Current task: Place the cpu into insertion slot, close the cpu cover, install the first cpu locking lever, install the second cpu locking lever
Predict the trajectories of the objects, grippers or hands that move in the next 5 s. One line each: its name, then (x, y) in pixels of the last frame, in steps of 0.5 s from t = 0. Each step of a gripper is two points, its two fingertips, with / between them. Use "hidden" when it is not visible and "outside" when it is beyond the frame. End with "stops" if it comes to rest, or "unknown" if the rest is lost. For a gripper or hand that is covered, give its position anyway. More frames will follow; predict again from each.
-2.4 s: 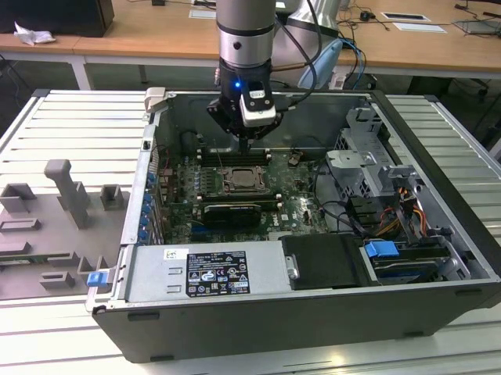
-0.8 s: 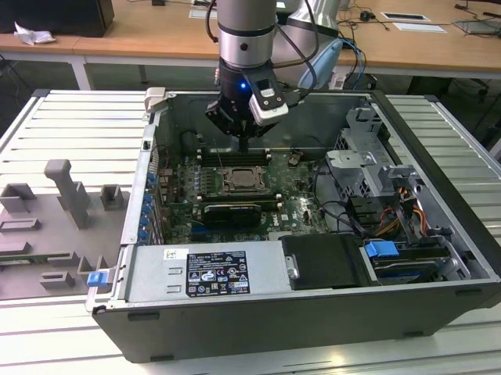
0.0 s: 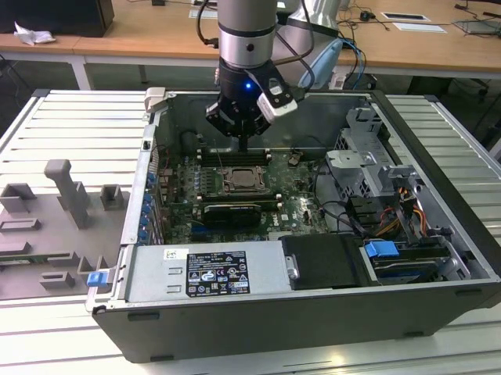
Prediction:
gripper: (242, 154)/(242, 154) (242, 154)/(242, 154) (240, 154)/(239, 154) (239, 154)/(238, 154) (238, 154)/(238, 154) (236, 154)/(236, 154) (233, 154)/(233, 154) (232, 154)/(231, 154) (230, 155)/(230, 155) (224, 155)/(224, 156) (218, 156)/(218, 156)

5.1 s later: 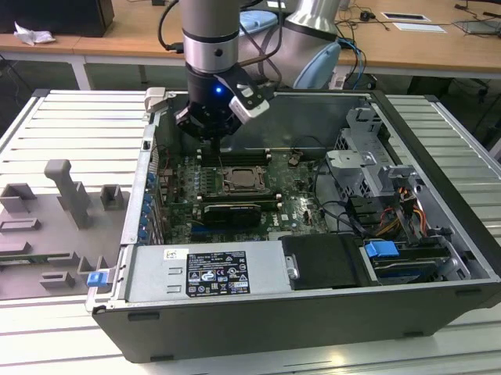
metal cpu locking lever: (218, 154) (218, 154) (218, 154) (218, 154) (218, 154) (220, 153) (228, 155) (240, 159) stops
gripper: (216, 156)/(215, 156) (211, 155)/(210, 155) (210, 153)/(209, 153) (210, 151)/(209, 151) (211, 150)/(211, 151) (215, 151)/(214, 151) (221, 150)/(221, 150) (225, 150)/(225, 151) (230, 151)/(230, 151) (233, 152)/(233, 152) (235, 152)/(235, 152)

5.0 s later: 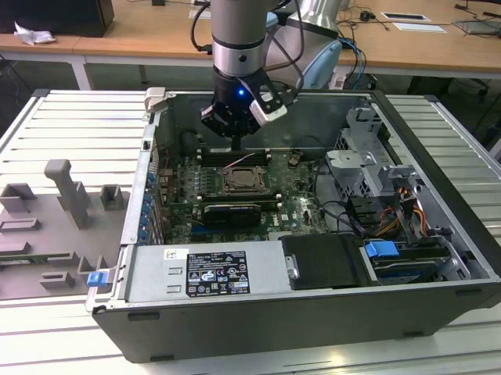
gripper: (235, 152)/(235, 152) (237, 155)/(236, 155) (237, 158)/(236, 158) (237, 159)/(236, 159) (237, 160)/(237, 160) (239, 159)/(238, 159) (241, 160)/(241, 160) (243, 161)/(243, 161) stops

